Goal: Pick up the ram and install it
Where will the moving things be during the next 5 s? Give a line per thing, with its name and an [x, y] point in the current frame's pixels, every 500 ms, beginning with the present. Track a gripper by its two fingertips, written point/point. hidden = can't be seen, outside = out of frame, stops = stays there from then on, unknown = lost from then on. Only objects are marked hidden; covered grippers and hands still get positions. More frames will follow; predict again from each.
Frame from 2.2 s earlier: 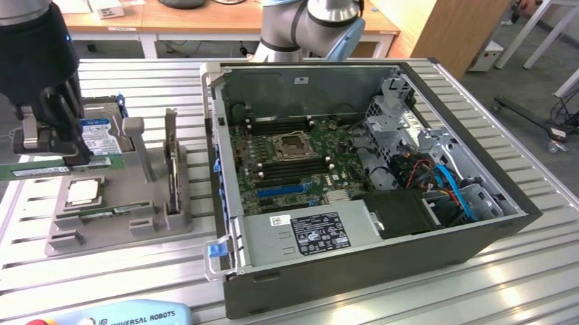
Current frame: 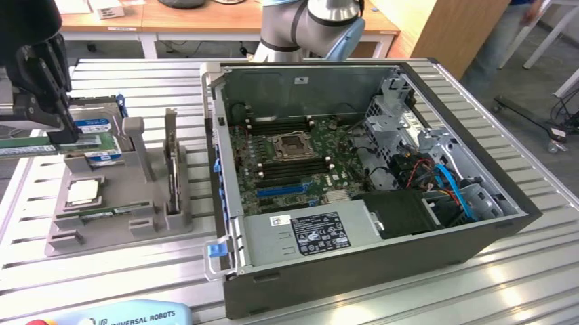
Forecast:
green RAM stick: [49, 145] [50, 145] [51, 145] [53, 144] [62, 144] [71, 143] [80, 143] [90, 142] [102, 141] [113, 141] [124, 140]
gripper: [68, 138]/[67, 139] [67, 138]/[67, 139] [69, 137]/[68, 139] [76, 137]/[76, 138] [85, 136]/[85, 138] [95, 136]/[94, 137] [105, 135]/[105, 136] [115, 134]/[115, 136] [126, 134]/[126, 135] [137, 133]/[137, 134] [147, 132]/[147, 134]

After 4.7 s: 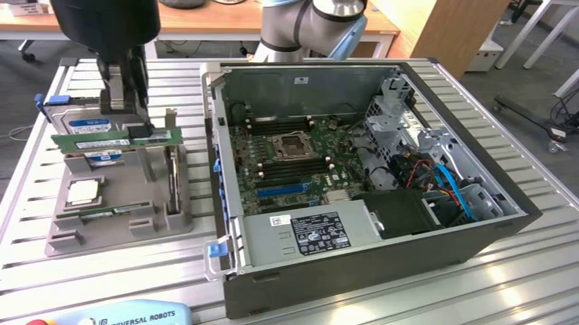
green RAM stick: [118, 141] [128, 140] [139, 139] [150, 138] [161, 137] [172, 136] [187, 135] [203, 134] [219, 133] [235, 132] [249, 130]
gripper: [141, 133]/[141, 134] [151, 132]/[151, 133] [161, 131]/[161, 133] [172, 131]/[172, 132] [182, 130]/[182, 131] [195, 129]/[195, 130] [209, 128]/[209, 129] [224, 127]/[224, 128] [239, 126]/[239, 127] [254, 125]/[254, 126] [269, 124]/[269, 125]

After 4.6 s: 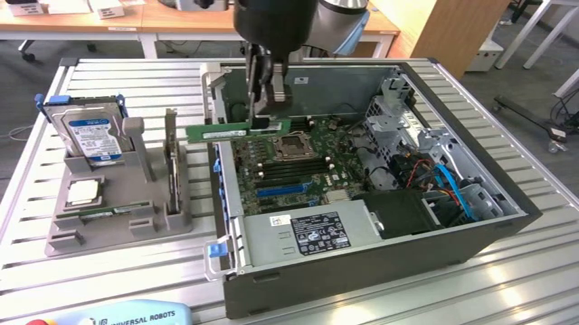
green RAM stick: [238, 132] [252, 130] [267, 129] [279, 128] [291, 127] [302, 126] [311, 125] [314, 125] [313, 124] [311, 121] [309, 115]
gripper: [257, 125]/[257, 126] [272, 124]/[272, 125] [285, 123]/[285, 124] [297, 122]/[298, 123] [309, 121]/[309, 122] [319, 120]/[320, 121] [329, 119]/[329, 121] [332, 119]/[332, 120] [331, 119]/[332, 120] [329, 115]/[330, 116] [326, 109]/[327, 110]

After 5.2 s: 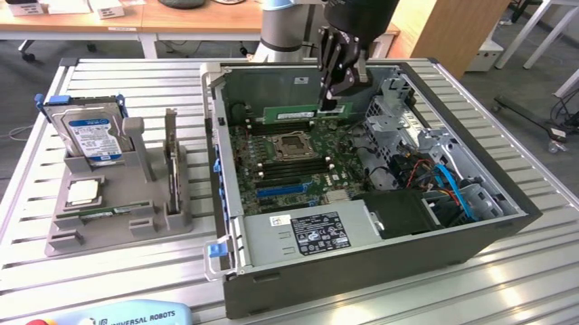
green RAM stick: [308, 113] [304, 108] [302, 104] [301, 101] [304, 101] [309, 101] [313, 101] [314, 101] [314, 104] [314, 108] [313, 111]
gripper: [325, 107]/[325, 108] [322, 101]/[322, 102] [319, 97]/[319, 98] [318, 94]/[318, 95] [320, 94]/[321, 95] [326, 94]/[326, 95] [331, 94]/[331, 95] [332, 94]/[332, 95] [332, 95]/[332, 96] [331, 99]/[331, 100] [329, 104]/[330, 105]

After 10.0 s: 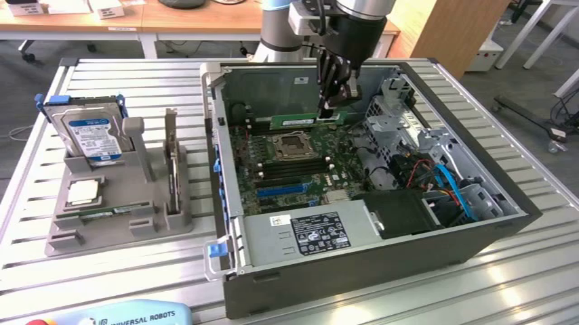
green RAM stick: [308, 121] [308, 122] [307, 124] [307, 125] [306, 126] [306, 127] [306, 128] [306, 129] stops
gripper: [323, 114]/[324, 115] [323, 116]/[323, 117] [323, 117]/[323, 118] [322, 118]/[323, 119] [322, 119]/[322, 120] [321, 121]/[322, 121] [321, 122]/[321, 123] [321, 124]/[321, 124] [320, 125]/[320, 126] stops

